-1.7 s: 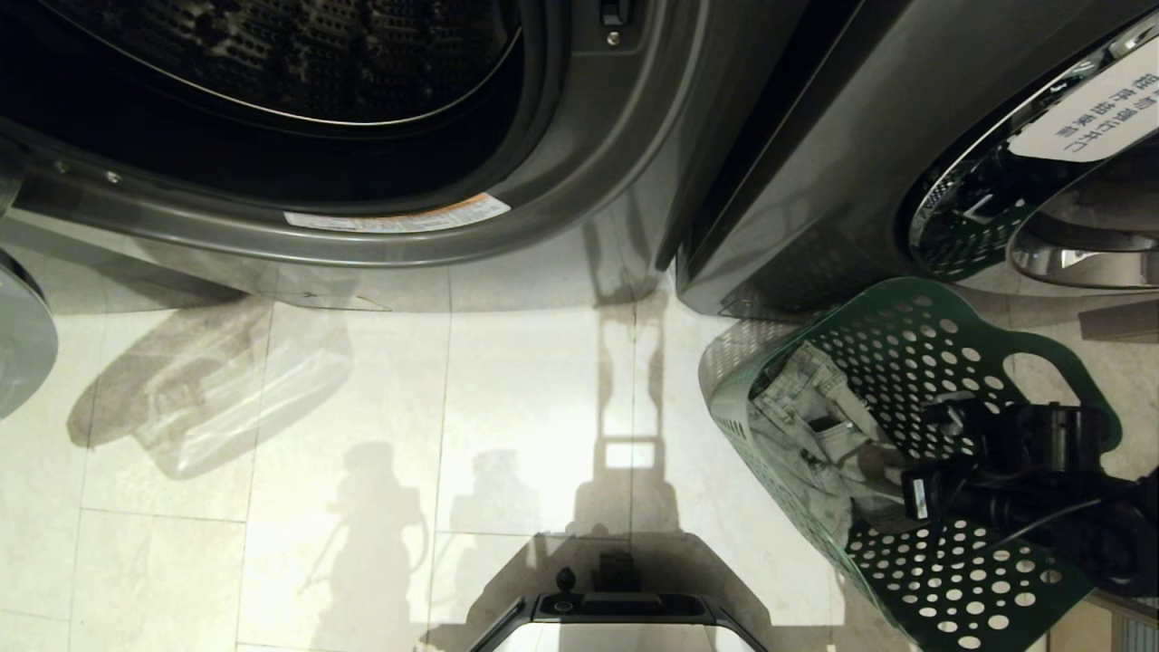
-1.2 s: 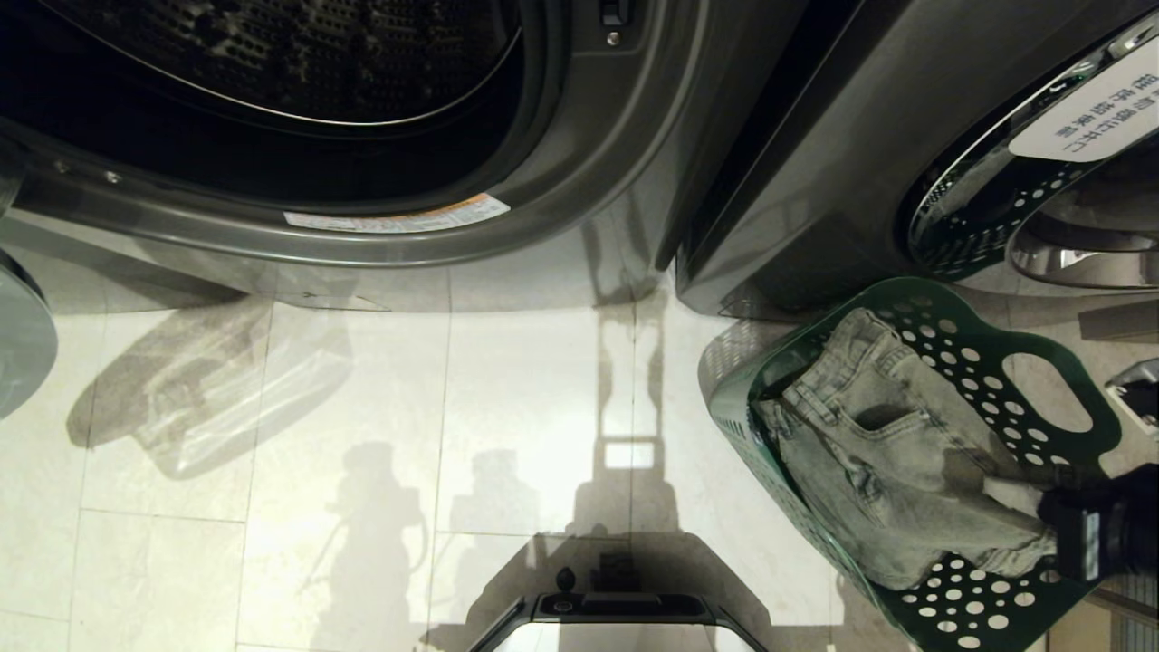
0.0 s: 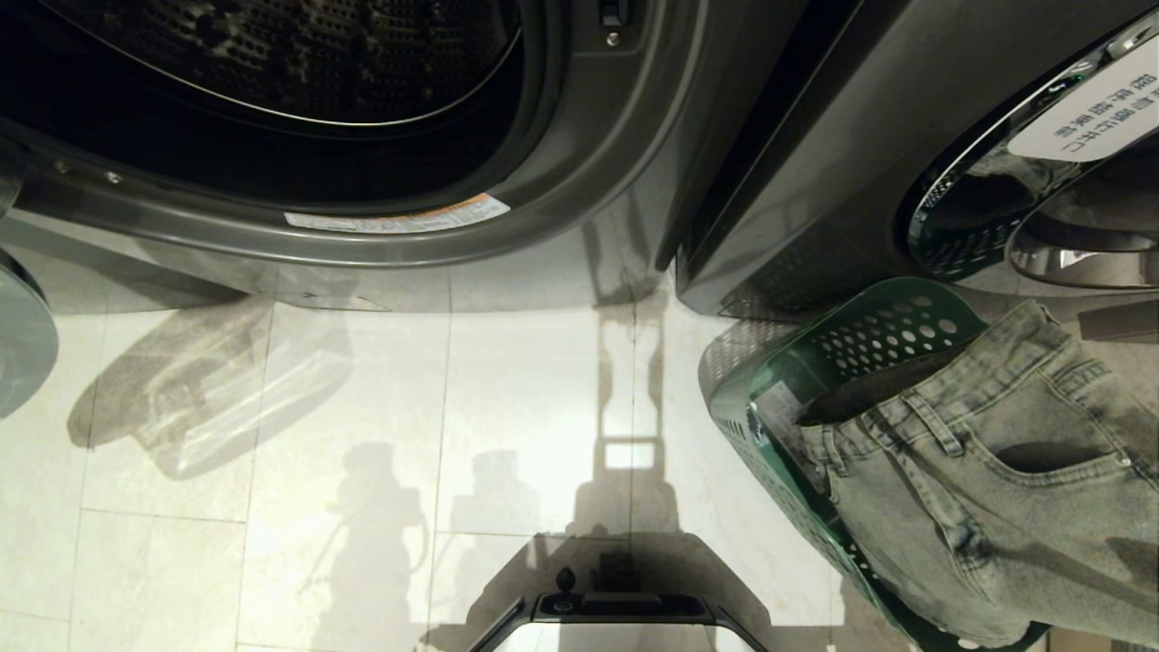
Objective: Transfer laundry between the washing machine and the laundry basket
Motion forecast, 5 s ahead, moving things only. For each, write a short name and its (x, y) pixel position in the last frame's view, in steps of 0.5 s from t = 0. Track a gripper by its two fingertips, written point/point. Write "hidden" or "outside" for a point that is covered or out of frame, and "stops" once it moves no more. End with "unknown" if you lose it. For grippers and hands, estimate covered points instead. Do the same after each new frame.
gray denim shorts: (989, 485) (1005, 494) (1021, 502) (1032, 510) (1030, 517) (1030, 514) (1031, 497) (1029, 480) (1036, 480) (1058, 473) (1072, 448)

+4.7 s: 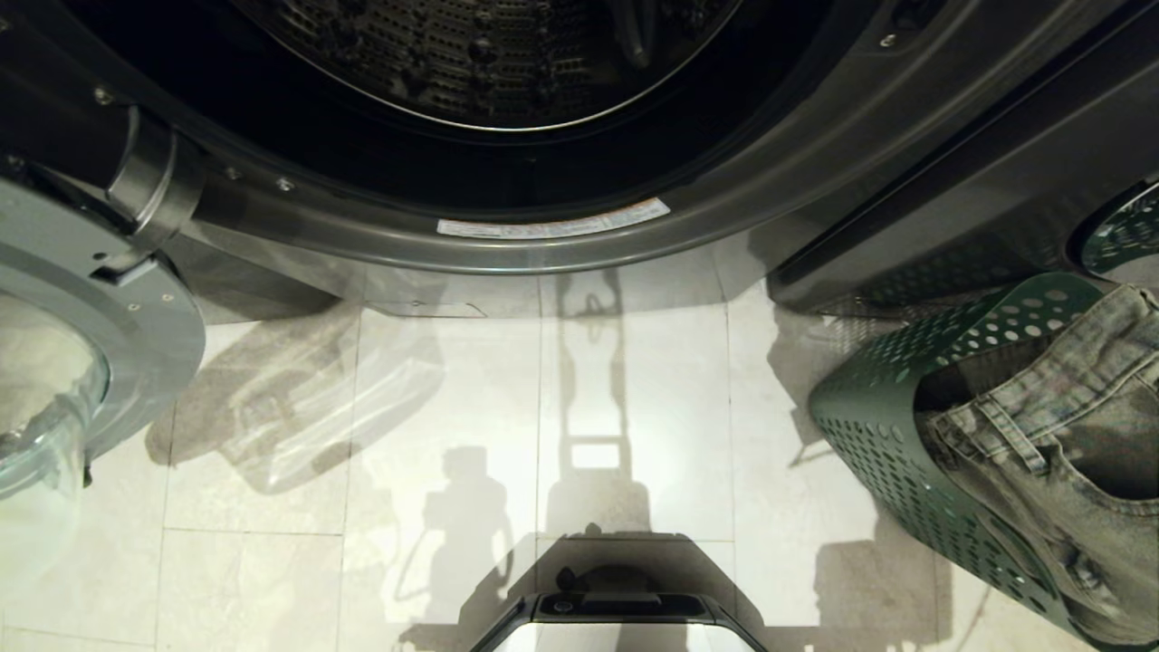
gray denim shorts: (1065, 471) (1076, 437) (1087, 403) (1077, 371) (1016, 361) (807, 309) (689, 262) (715, 245) (710, 221) (729, 188) (739, 177)
robot's right gripper: outside outside outside outside (951, 248)/(958, 244) (782, 182)/(791, 178) (741, 133)/(750, 130) (755, 13)/(766, 13) outside outside outside

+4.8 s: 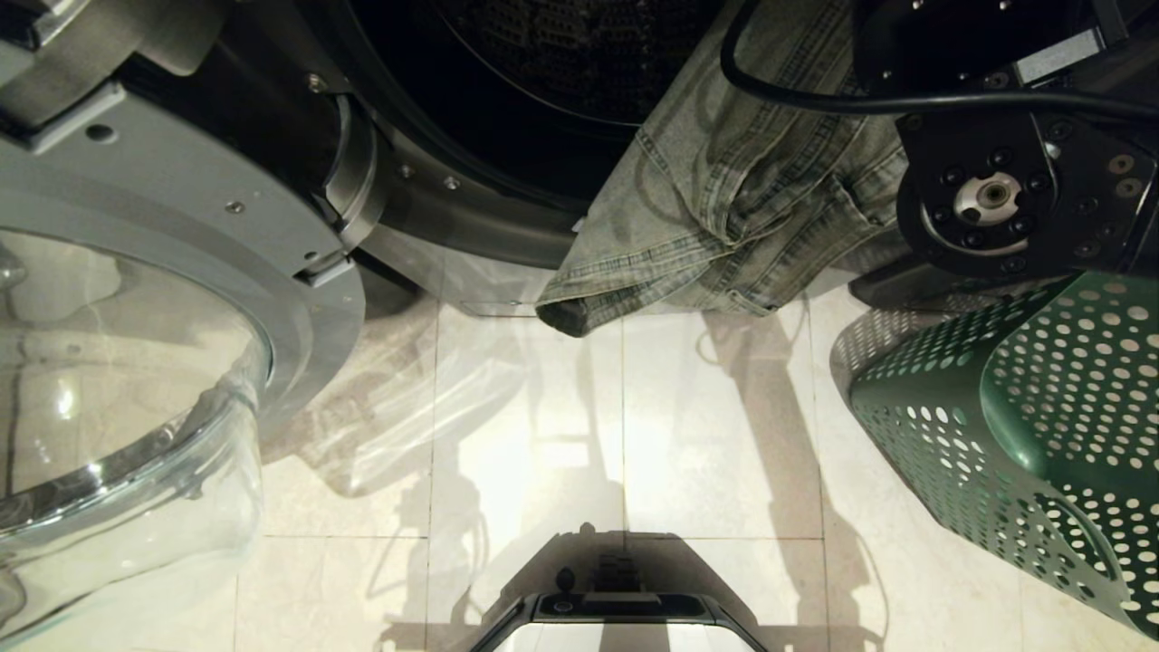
gray denim shorts: (739, 177) (739, 177) (734, 176) (755, 154) (751, 144) (734, 162) (732, 188) (736, 201) (730, 205) stops
robot's right gripper: outside outside outside outside outside outside outside (692, 97)/(701, 98) (706, 96)/(716, 96) (709, 116)/(718, 117) (735, 167)/(745, 168)

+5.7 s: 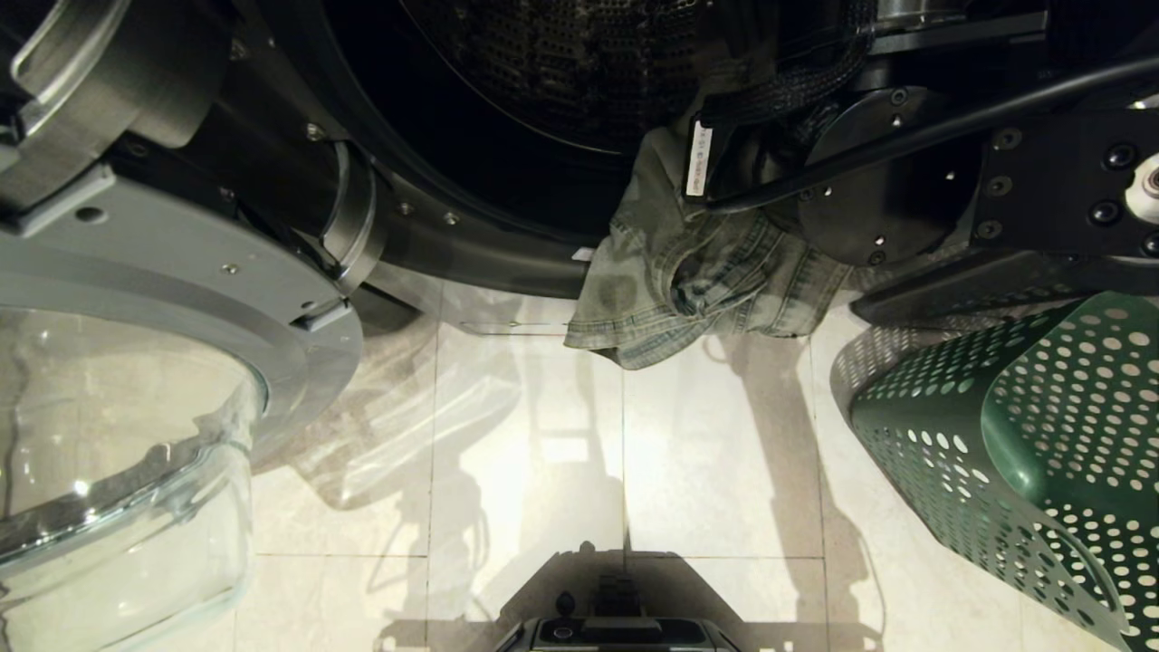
gray denim shorts: (732, 214) (732, 213) (735, 208) (735, 208) (735, 207) (734, 205) (733, 203) (732, 193) stops
robot's right gripper: (741, 151)/(751, 152) (741, 143)/(751, 144) (762, 141)/(773, 142) (766, 153)/(776, 154) (747, 133)/(809, 139) (677, 109)/(797, 130) (634, 123)/(783, 148) (681, 302)/(824, 324) (688, 336)/(813, 369) (647, 341)/(749, 382) (608, 305)/(695, 355)

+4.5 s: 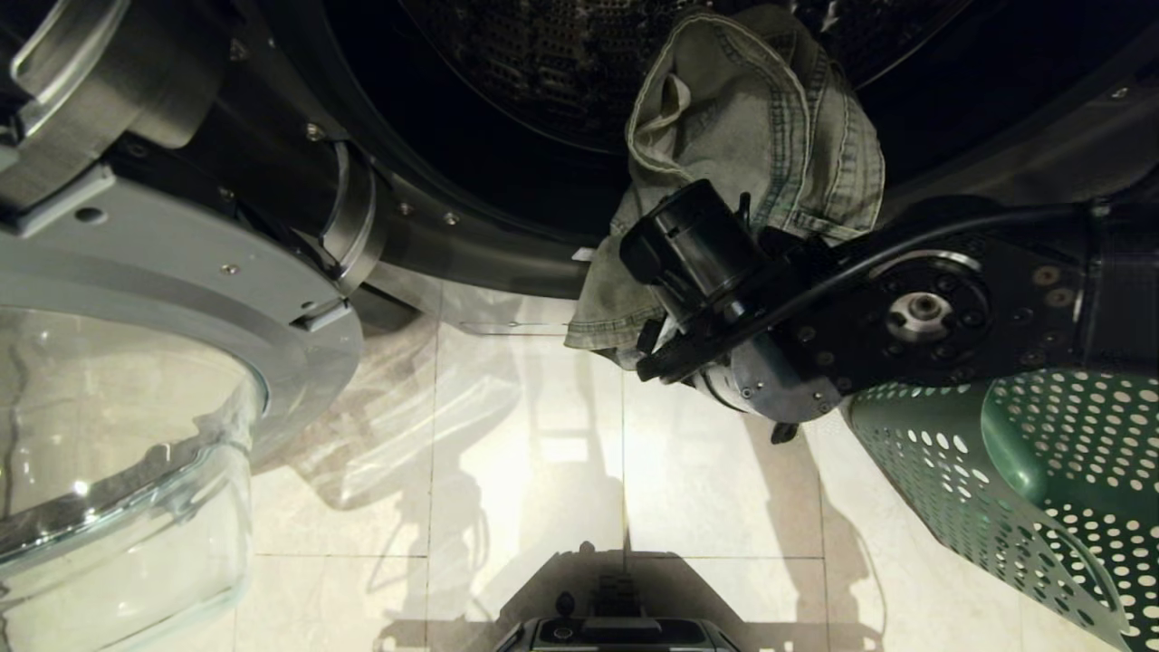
robot's right gripper: (645, 339)/(746, 381) (606, 306)/(693, 356) (602, 277)/(680, 332) (598, 264)/(672, 319) (598, 249)/(675, 305) (593, 267)/(673, 322) (577, 272)/(659, 327) (584, 292)/(674, 329) (601, 334)/(695, 361) (557, 311)/(644, 343) (549, 295)/(632, 331)

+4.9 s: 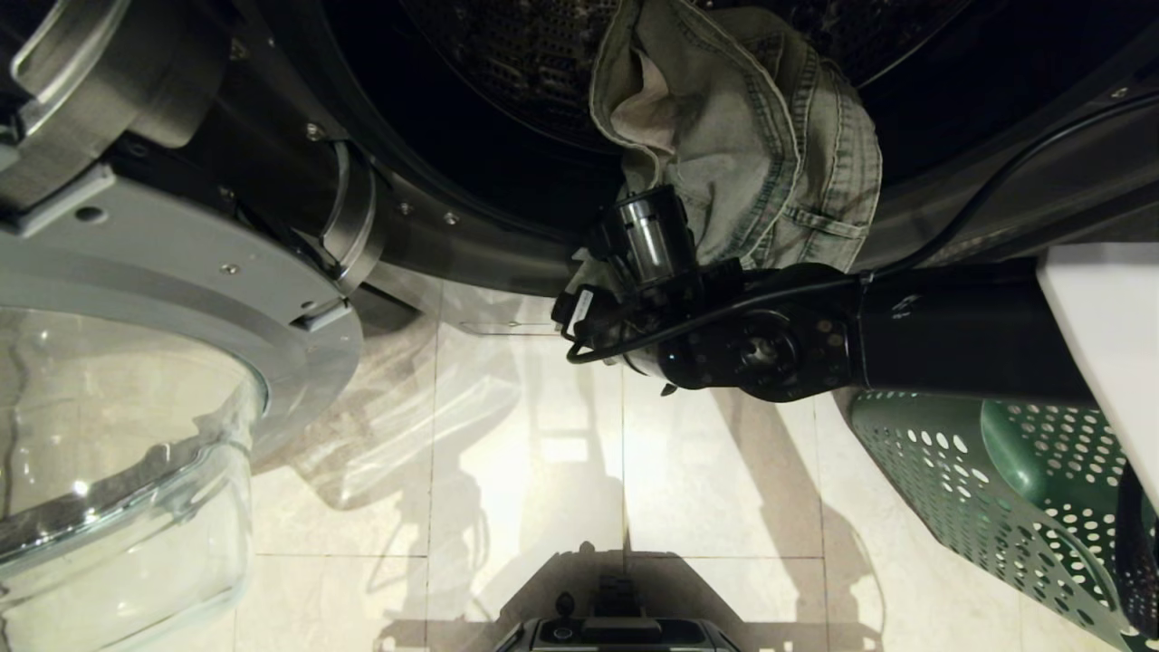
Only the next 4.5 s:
robot's right gripper: (551, 306)/(635, 340) (555, 291)/(637, 328) (560, 294)/(643, 331) (563, 302)/(647, 338) (565, 318)/(649, 351) (564, 315)/(648, 348) (561, 309)/(644, 343) (582, 327)/(627, 343) (605, 342)/(611, 344) (611, 328)/(617, 329)

